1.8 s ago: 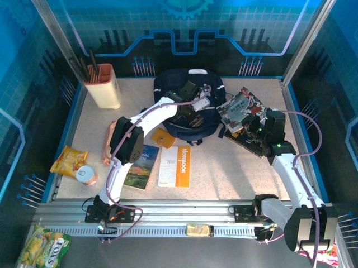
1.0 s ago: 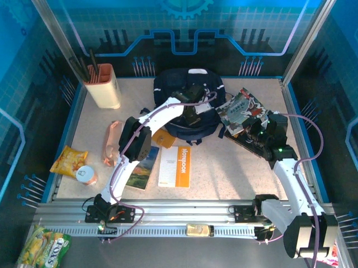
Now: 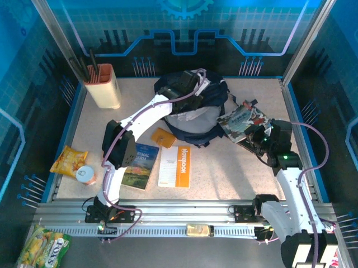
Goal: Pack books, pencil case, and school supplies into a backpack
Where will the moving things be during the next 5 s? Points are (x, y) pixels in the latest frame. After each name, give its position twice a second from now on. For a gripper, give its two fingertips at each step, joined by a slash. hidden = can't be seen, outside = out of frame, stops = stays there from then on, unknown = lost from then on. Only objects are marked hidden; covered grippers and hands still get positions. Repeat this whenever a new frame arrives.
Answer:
navy blue backpack: (191, 107) (194, 110) (197, 112) (194, 113) (187, 111) (177, 109) (174, 109) stops
colorful illustrated book: (243, 122) (227, 115) (212, 108) hidden hidden hidden hidden hidden hidden hidden hidden
black book with gold lettering: (250, 134) (250, 134) (250, 134) (250, 134) (250, 134) (250, 134) (250, 134) (250, 136) (250, 141) (242, 149) (242, 149)
left gripper: (200, 103)/(197, 106) (201, 100)/(199, 102) (202, 96)/(200, 99) (199, 95)/(197, 97) (193, 94)/(191, 97) (189, 101)/(187, 104) (184, 107)/(181, 112) (181, 110)/(178, 115) (184, 112)/(181, 117) (197, 117)/(193, 123) (212, 124)/(207, 130)
right gripper: (248, 128)/(249, 132) (232, 120)/(233, 123) (216, 111)/(217, 114) (209, 109)/(211, 114) (207, 112)/(210, 120) (217, 123)/(221, 131) (239, 128)/(243, 134) (251, 131)/(255, 136) (252, 137)/(256, 142) (236, 138)/(241, 147) (246, 132)/(253, 142)

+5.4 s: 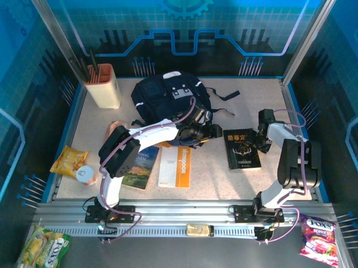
black book with gold lettering: (242, 149) (237, 151) (233, 152) (232, 152) (232, 150) (233, 149) (234, 148) (236, 147) (235, 145) (234, 143) (214, 129)
left gripper: (222, 131)/(213, 138) (223, 136)/(216, 143) (224, 141)/(219, 147) (225, 140)/(220, 147) (225, 139)/(221, 146) (225, 136)/(223, 142) (226, 134)/(225, 140) (228, 132)/(227, 138) (230, 136)/(229, 140) (231, 142)/(229, 145) (212, 130)/(211, 133)
right gripper: (247, 136)/(253, 145) (243, 140)/(250, 150) (240, 145)/(247, 155) (239, 144)/(246, 155) (240, 144)/(246, 154) (243, 145)/(244, 151) (244, 146)/(244, 151) (246, 146)/(244, 151) (246, 145)/(244, 150) (245, 145)/(244, 150) (226, 133)/(226, 141)

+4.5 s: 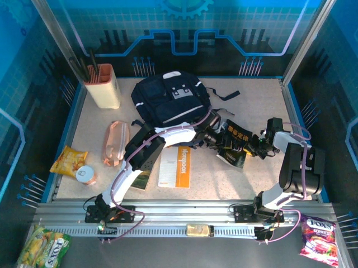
black book with gold lettering: (234, 143) (214, 129) (194, 115) (175, 101) (174, 101) (173, 101) (183, 96) (210, 96) (230, 106) (233, 109) (235, 110)
left gripper: (231, 142)/(229, 145) (212, 130)/(211, 133) (193, 118)/(192, 121) (175, 106)/(173, 109) (171, 104)/(169, 111) (168, 103)/(166, 113) (168, 104)/(165, 113) (184, 114)/(179, 120) (194, 124)/(190, 127) (195, 126)/(191, 129) (192, 125)/(189, 126)
right gripper: (245, 145)/(244, 150) (226, 133)/(226, 141) (207, 122)/(209, 133) (187, 111)/(191, 125) (185, 110)/(188, 119) (182, 108)/(184, 114) (188, 103)/(190, 108) (215, 103)/(216, 107) (234, 113)/(235, 116) (236, 115)/(238, 118) (238, 116)/(240, 119)

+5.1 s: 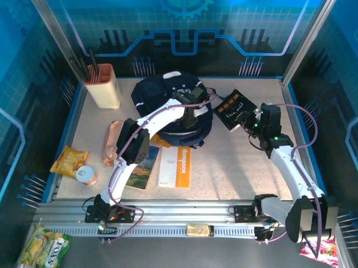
navy blue backpack: (173, 108) (175, 107) (176, 107) (182, 113) (183, 114) (183, 114) (183, 114) (184, 114) (184, 114) (196, 113) (207, 112)
black book with gold lettering: (235, 111) (242, 115) (223, 114) (197, 108) (186, 106) hidden hidden hidden hidden hidden hidden
left gripper: (191, 124)/(189, 126) (194, 116)/(191, 118) (195, 103)/(193, 106) (193, 100)/(191, 103) (193, 101)/(191, 104) (194, 103)/(192, 107) (196, 106)/(193, 109) (176, 106)/(172, 112) (162, 107)/(158, 115) (176, 105)/(166, 114) (188, 103)/(175, 114)
right gripper: (239, 116)/(240, 119) (244, 121)/(245, 124) (230, 118)/(232, 122) (206, 114)/(208, 118) (195, 112)/(196, 116) (207, 111)/(210, 117) (220, 111)/(224, 119) (218, 103)/(223, 112) (207, 112)/(212, 118) (216, 119)/(221, 125) (223, 122)/(227, 129)

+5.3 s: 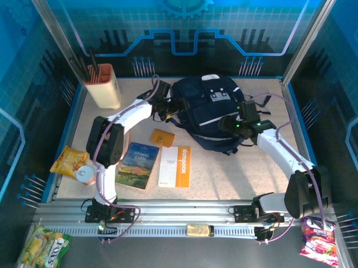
orange and white notebook: (175, 166) (175, 166) (175, 166) (182, 165) (182, 165) (182, 165) (182, 165) (183, 165) (183, 165) (181, 152) (176, 131)
left gripper: (189, 104)/(176, 114) (165, 119)/(154, 130) (159, 122)/(148, 133) (169, 138)/(158, 148) (170, 155)/(164, 162) (170, 157)/(166, 163) (170, 157)/(167, 163) (172, 157)/(169, 162) (174, 156)/(172, 161) (172, 145)/(170, 149) (167, 127)/(165, 130)
right gripper: (219, 122)/(223, 128) (181, 150)/(184, 156) (176, 157)/(179, 161) (182, 152)/(185, 156) (184, 154)/(187, 158) (185, 155)/(188, 159) (185, 155)/(188, 159) (185, 155)/(188, 159) (186, 155)/(188, 159) (187, 147)/(191, 152) (190, 133)/(194, 142)

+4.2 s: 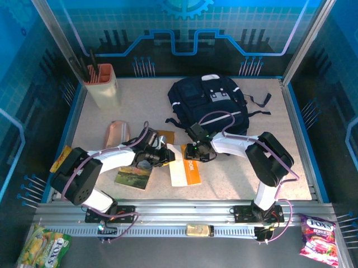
orange and white notebook: (183, 165) (179, 143) (175, 122) (170, 101) (176, 91) (177, 91) (184, 93) (224, 98) (253, 112) (264, 119) (265, 120)
left gripper: (175, 156)/(172, 160) (170, 138)/(168, 142) (166, 119)/(164, 123) (161, 101)/(159, 104) (166, 92)/(165, 95) (167, 92)/(166, 96) (168, 93)/(164, 104) (198, 105)/(193, 112) (221, 124)/(217, 128) (228, 131)/(224, 134) (227, 129)/(224, 132)
right gripper: (186, 155)/(189, 159) (188, 141)/(192, 148) (191, 128)/(196, 137) (194, 114)/(200, 127) (193, 104)/(192, 116) (190, 100)/(190, 111) (196, 101)/(197, 107) (231, 107)/(232, 111) (255, 121)/(256, 124) (263, 127)/(265, 131) (264, 128)/(265, 131)

